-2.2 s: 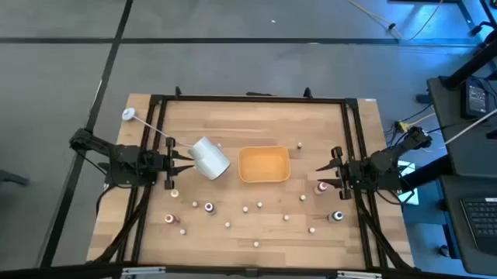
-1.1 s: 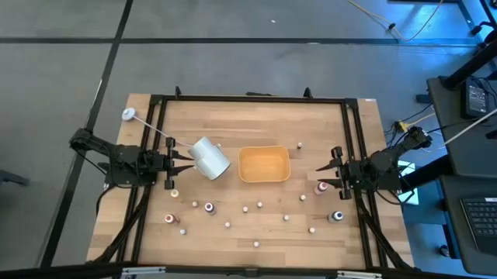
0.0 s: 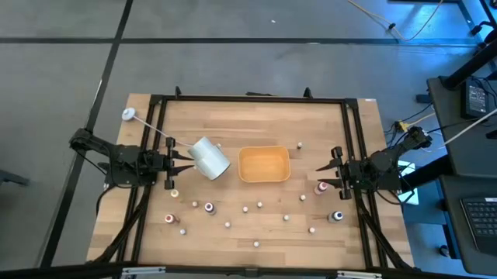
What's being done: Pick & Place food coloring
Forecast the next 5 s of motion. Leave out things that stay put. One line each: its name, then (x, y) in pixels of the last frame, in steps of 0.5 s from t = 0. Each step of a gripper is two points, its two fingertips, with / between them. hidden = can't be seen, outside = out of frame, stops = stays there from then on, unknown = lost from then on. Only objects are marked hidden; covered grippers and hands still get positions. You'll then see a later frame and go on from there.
robot's right gripper: (318, 180)/(316, 171) (318, 180)/(316, 171) (318, 180)/(316, 171) (318, 180)/(316, 171) (318, 180)/(316, 171) (318, 180)/(316, 171) (318, 180)/(316, 171) (318, 180)/(316, 171) (318, 180)/(316, 171) (319, 180)/(315, 165) (327, 174)/(323, 156)

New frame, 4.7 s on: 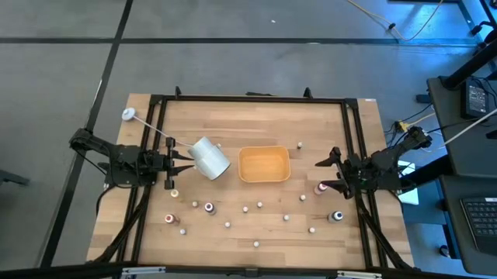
robot's right gripper: (321, 182)/(315, 165) (321, 163)/(322, 146) (310, 152)/(317, 139) (301, 147)/(307, 137) (296, 149)/(302, 138) (296, 152)/(302, 142) (300, 146)/(301, 143) (299, 141)/(301, 138) (268, 150)/(268, 147) (251, 166)/(251, 163) (250, 164)/(251, 161)

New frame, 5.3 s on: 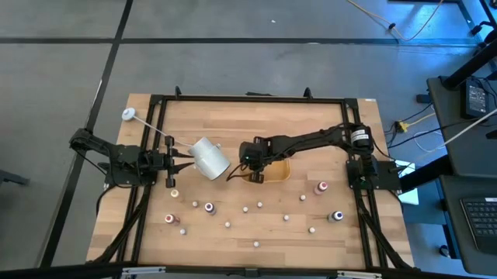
robot's right gripper: (251, 165)/(251, 162) (250, 166)/(251, 161) (252, 162)/(253, 156) (275, 175)/(276, 168) (300, 192)/(301, 184) (316, 191)/(320, 183) (316, 187)/(325, 174) (320, 189)/(329, 177) (320, 190)/(328, 179) (316, 186)/(318, 181) (289, 166)/(291, 160)

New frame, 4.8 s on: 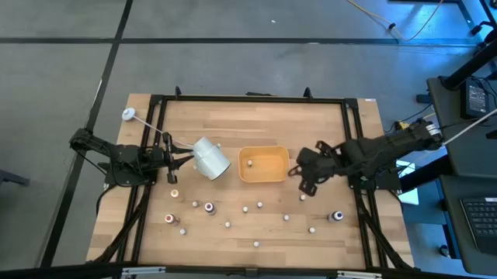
robot's right gripper: (298, 172)/(301, 166) (281, 163)/(283, 157) (276, 159)/(278, 153) (276, 159)/(278, 152) (277, 160)/(279, 151) (276, 154)/(278, 145) (285, 193)/(285, 181) (303, 211)/(305, 199) (309, 206)/(312, 194) (301, 202)/(304, 190) (302, 200)/(303, 196)

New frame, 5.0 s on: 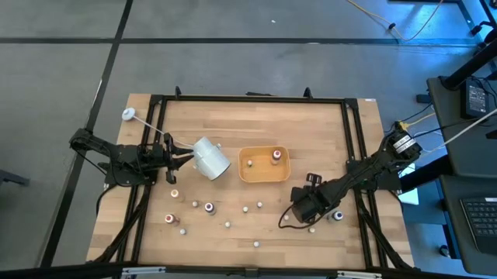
robot's right gripper: (302, 200)/(303, 196) (291, 195)/(292, 190) (263, 167)/(263, 163) (256, 169)/(256, 165) (253, 174)/(254, 170) (253, 175)/(253, 170) (254, 174)/(254, 168) (274, 180)/(273, 173) (302, 214)/(299, 207) (306, 222)/(302, 216) (298, 210)/(294, 204)

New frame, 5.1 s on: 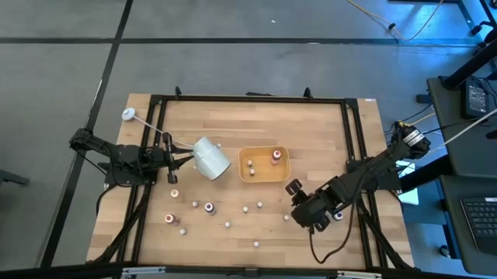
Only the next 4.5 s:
robot's right gripper: (297, 211)/(292, 205) (302, 218)/(303, 212) (310, 220)/(313, 210) (313, 225)/(318, 211) (328, 218)/(336, 206) (331, 219)/(340, 208) (332, 222)/(340, 212) (334, 219)/(338, 215) (326, 208)/(329, 202) (292, 171)/(294, 165)

